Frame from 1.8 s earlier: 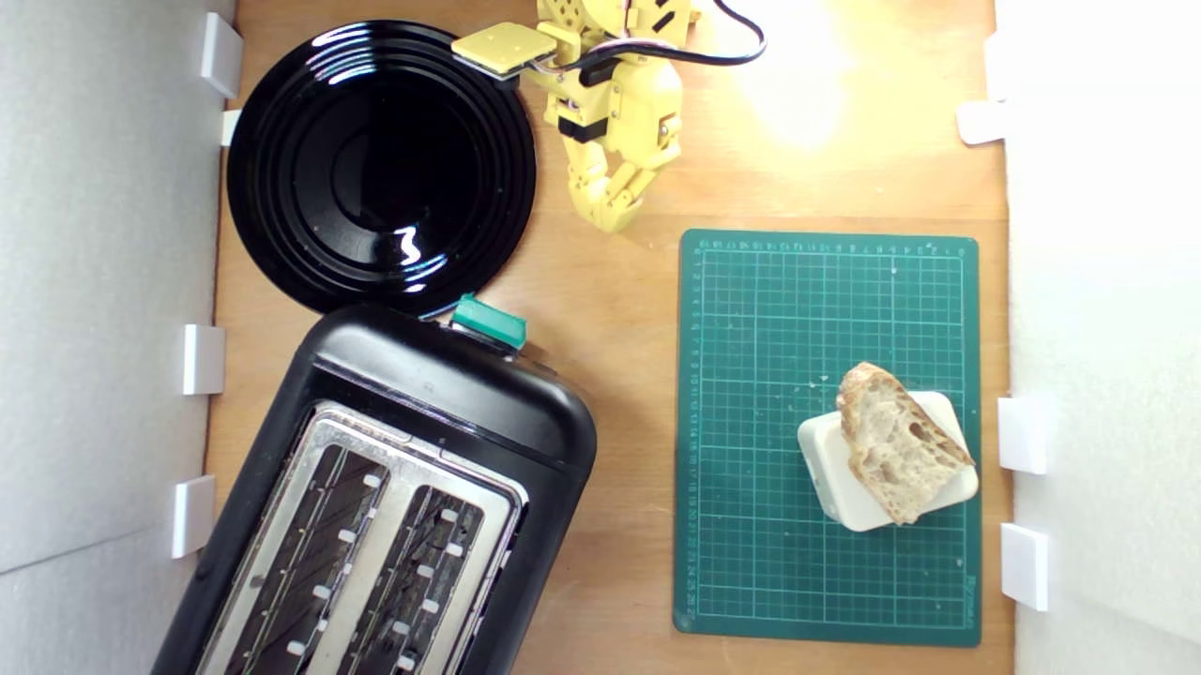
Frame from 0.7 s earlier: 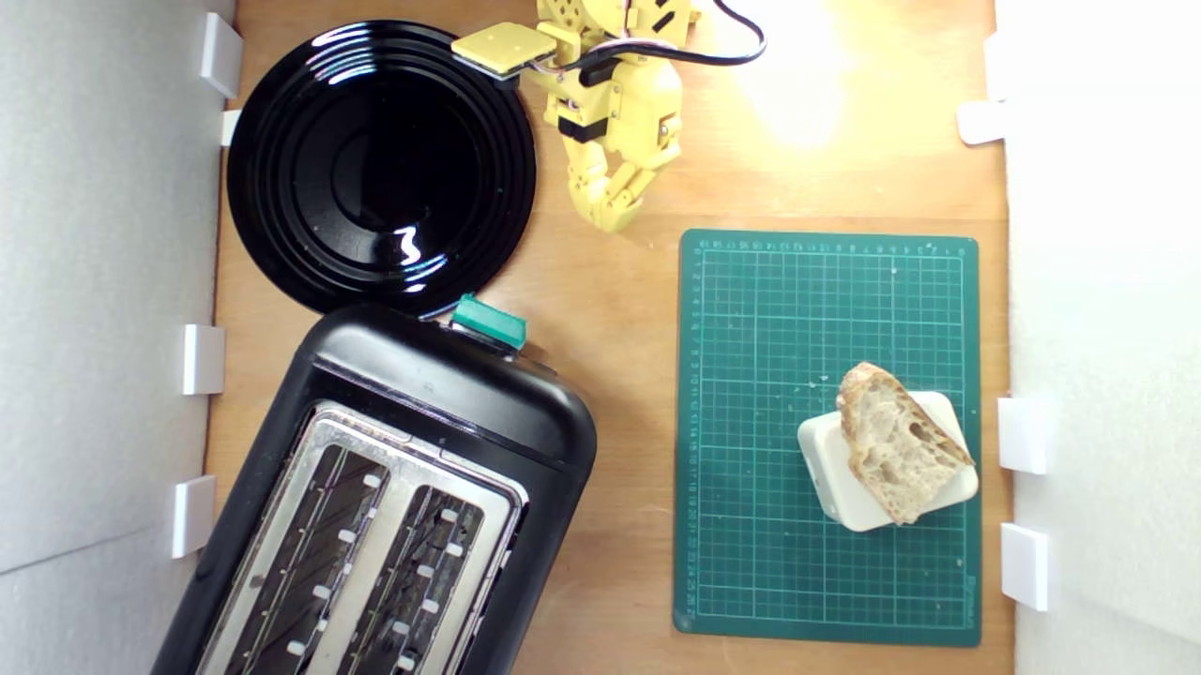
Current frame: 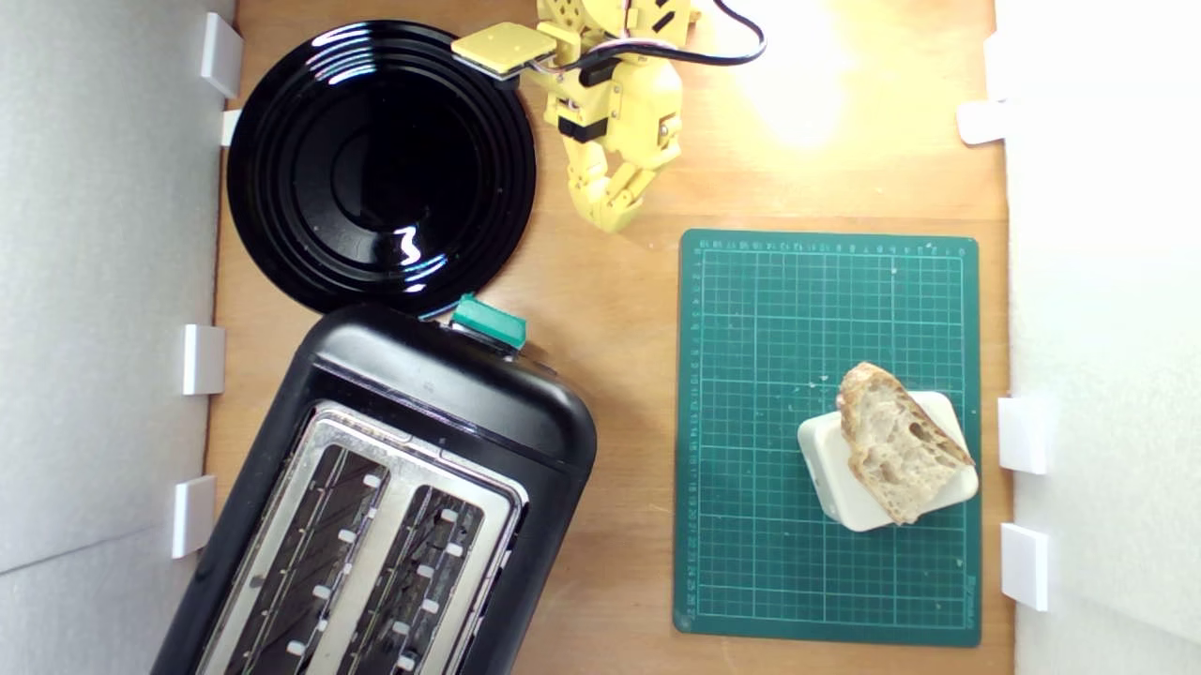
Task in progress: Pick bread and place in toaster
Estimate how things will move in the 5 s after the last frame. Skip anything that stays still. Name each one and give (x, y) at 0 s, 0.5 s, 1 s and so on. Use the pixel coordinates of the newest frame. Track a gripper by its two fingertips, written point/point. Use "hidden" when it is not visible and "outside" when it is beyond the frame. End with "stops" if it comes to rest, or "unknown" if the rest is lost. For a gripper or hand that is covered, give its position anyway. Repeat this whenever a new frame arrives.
yellow robot gripper: (599, 225)/(610, 231) (599, 225)/(610, 231) (599, 225)/(610, 231) (604, 233)/(616, 239) (609, 241)/(622, 247) (622, 251)/(636, 256) (666, 268)/(680, 273) (710, 285)/(724, 290) (748, 300)/(766, 306) (763, 308)/(797, 318) (778, 317)/(827, 330)

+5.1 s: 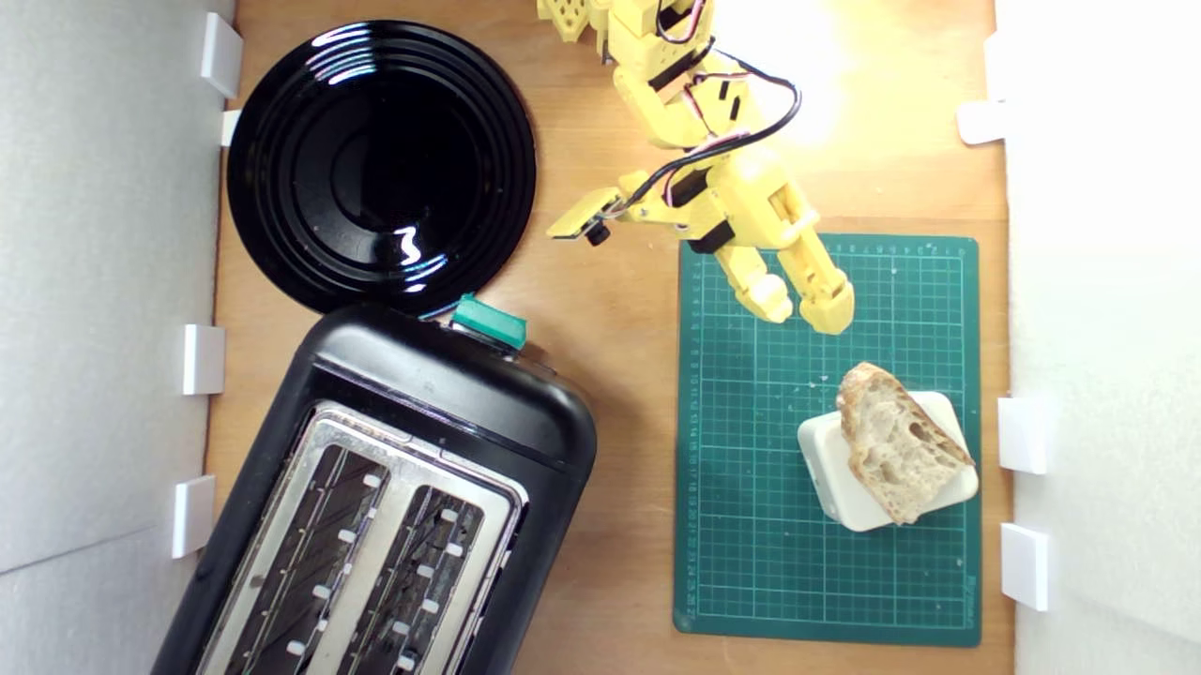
slice of bread: (901, 446) (901, 446) (901, 446) (901, 446) (901, 446) (901, 446) (901, 446) (901, 446) (897, 458) (901, 476) (906, 511)
yellow robot gripper: (781, 319)/(833, 332) (801, 351)/(859, 364) (813, 370)/(874, 383) (821, 380)/(884, 393) (828, 390)/(893, 403) (835, 397)/(903, 410) (843, 407)/(919, 420) (846, 407)/(906, 418) (858, 409)/(903, 420) (863, 423)/(909, 439) (853, 438)/(921, 447)

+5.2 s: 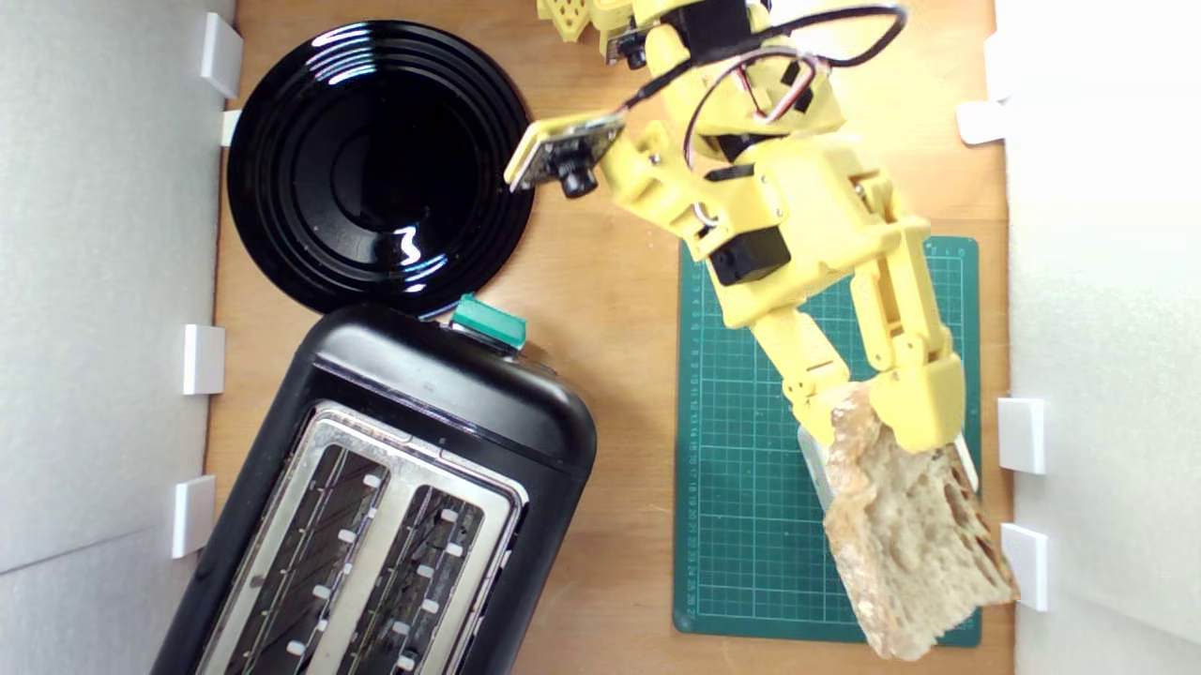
slice of bread: (908, 529) (886, 557) (712, 521) (445, 408) (356, 365) (353, 397) (340, 427) (332, 447) (326, 464) (325, 475) (322, 493)
yellow robot gripper: (844, 444)/(927, 448) (810, 468)/(940, 464) (655, 423)/(784, 431) (424, 334)/(515, 363) (345, 297)/(429, 337) (339, 331)/(422, 368) (327, 360)/(410, 397) (318, 384)/(396, 420) (311, 406)/(384, 442) (310, 417)/(381, 453) (306, 436)/(376, 471)

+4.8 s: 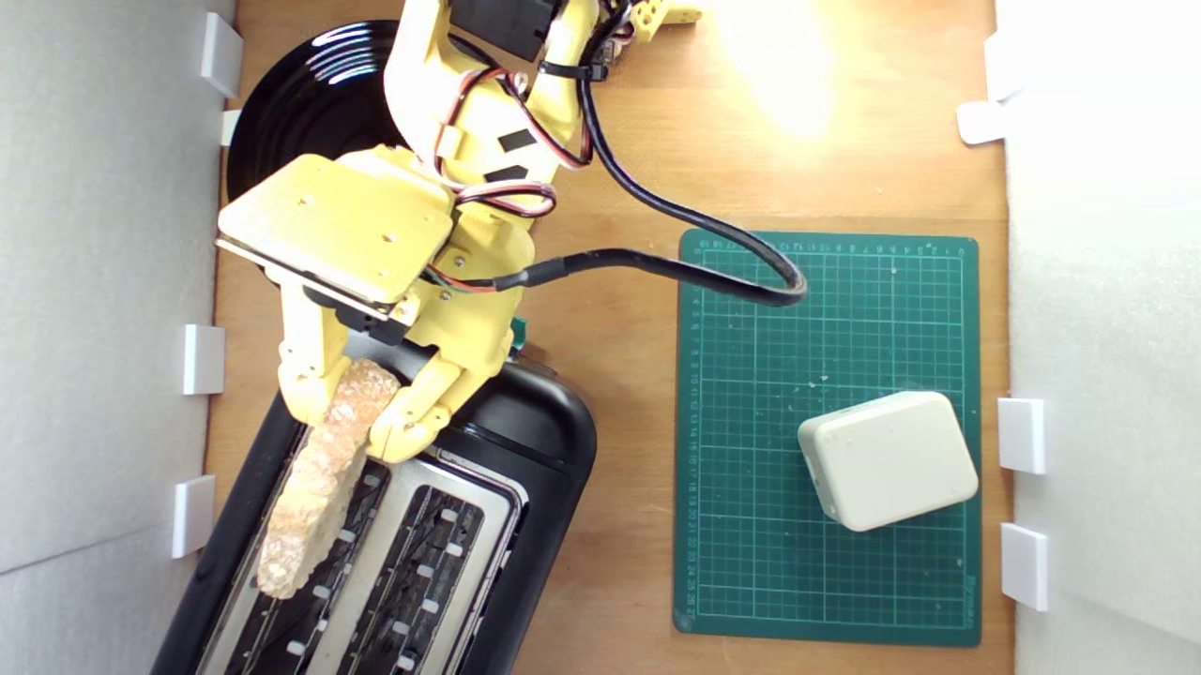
slice of bread: (325, 482) (317, 508) (313, 546) (312, 546) (317, 547) stops
yellow robot gripper: (310, 424)/(379, 459) (300, 453)/(371, 488) (293, 493)/(364, 523) (289, 489)/(362, 521) (261, 467)/(366, 519) (313, 390)/(449, 451) (465, 330)/(583, 373) (583, 269)/(645, 289) (620, 227)/(645, 234) (624, 208)/(638, 214) (619, 203)/(632, 208)

